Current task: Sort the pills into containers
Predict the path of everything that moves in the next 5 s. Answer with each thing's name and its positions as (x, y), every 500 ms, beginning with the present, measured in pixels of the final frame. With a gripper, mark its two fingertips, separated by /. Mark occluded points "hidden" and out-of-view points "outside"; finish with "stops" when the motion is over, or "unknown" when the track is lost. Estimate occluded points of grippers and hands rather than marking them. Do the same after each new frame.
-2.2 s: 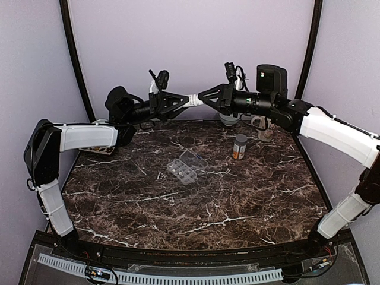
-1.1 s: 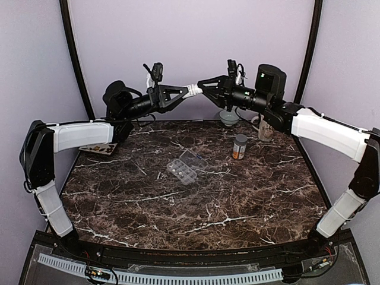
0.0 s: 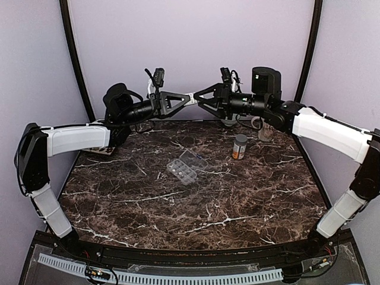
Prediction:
small white pill bottle: (191, 99) (192, 97) (191, 98) (192, 100) (193, 102) (194, 102) (200, 107) (218, 125) (239, 150) (246, 163) (245, 166)
robot's left gripper: (191, 100)/(190, 98) (189, 98)/(189, 97) (190, 100)/(189, 98) (190, 100)/(189, 99) (191, 103)/(190, 101) (190, 103)/(189, 101) (185, 108)/(185, 105) (171, 112)/(175, 109) (162, 129)/(168, 126) (158, 143)/(165, 141) (156, 147)/(163, 145)
robot's right gripper: (195, 96)/(199, 103) (195, 97)/(199, 104) (194, 94)/(198, 102) (193, 96)/(196, 102) (192, 99)/(194, 104) (192, 100)/(195, 104) (196, 102)/(200, 105) (216, 120)/(222, 120) (243, 155)/(249, 154) (246, 164)/(253, 163) (245, 166)/(251, 165)

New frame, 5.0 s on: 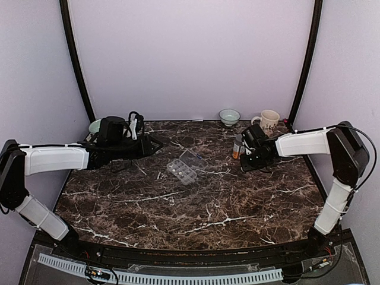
robot's left gripper: (156, 147)/(163, 145) (156, 147)/(163, 145) (155, 147)/(163, 145) (154, 155)/(163, 152) (154, 168)/(157, 167) (162, 180)/(162, 180) (168, 179)/(168, 179) (170, 179)/(170, 179) (175, 180)/(175, 180) stops
robot's right gripper: (245, 166)/(251, 165) (244, 166)/(251, 164) (244, 163)/(253, 161) (243, 146)/(253, 144) (218, 144)/(220, 144) (212, 151)/(212, 151) (209, 154)/(209, 154) (207, 160)/(207, 160) (203, 162)/(203, 162) (202, 163)/(202, 163) (197, 161)/(197, 161)

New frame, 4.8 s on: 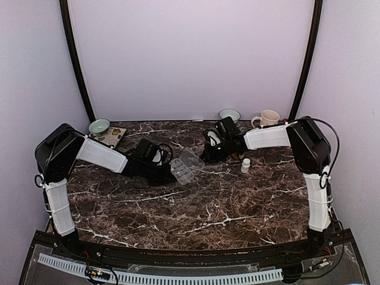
robot's left gripper: (175, 180)/(175, 180) (175, 180)/(175, 180) (175, 180)/(175, 180) (175, 180)/(175, 180) (169, 183)/(169, 183) (163, 172)/(173, 169) (165, 172)/(174, 169) (164, 173)/(174, 170) (166, 172)/(174, 170) (165, 176)/(169, 175) (164, 177)/(169, 176)
robot's right gripper: (200, 161)/(200, 161) (192, 164)/(192, 164) (186, 168)/(186, 168) (180, 171)/(182, 171) (180, 175)/(183, 175) stops

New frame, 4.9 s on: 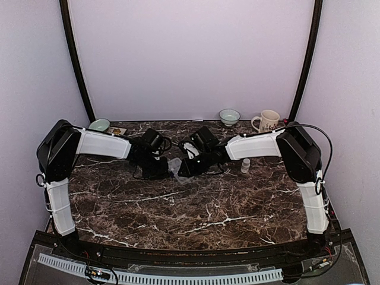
robot's left gripper: (164, 177)/(169, 176) (164, 177)/(169, 176) (165, 177)/(170, 176) (166, 176)/(171, 175) (166, 176)/(171, 175) (165, 172)/(166, 172) (167, 172)/(167, 172) (168, 172)/(168, 172) (166, 172)/(166, 172) (150, 162)/(154, 162) (118, 131)/(134, 129)
robot's right gripper: (179, 175)/(182, 174) (179, 174)/(183, 174) (182, 168)/(188, 167) (185, 170)/(189, 170) (184, 170)/(187, 170) (183, 170)/(186, 171) (182, 170)/(185, 171) (182, 170)/(185, 171) (183, 168)/(189, 168) (185, 144)/(192, 144) (231, 117)/(244, 116)

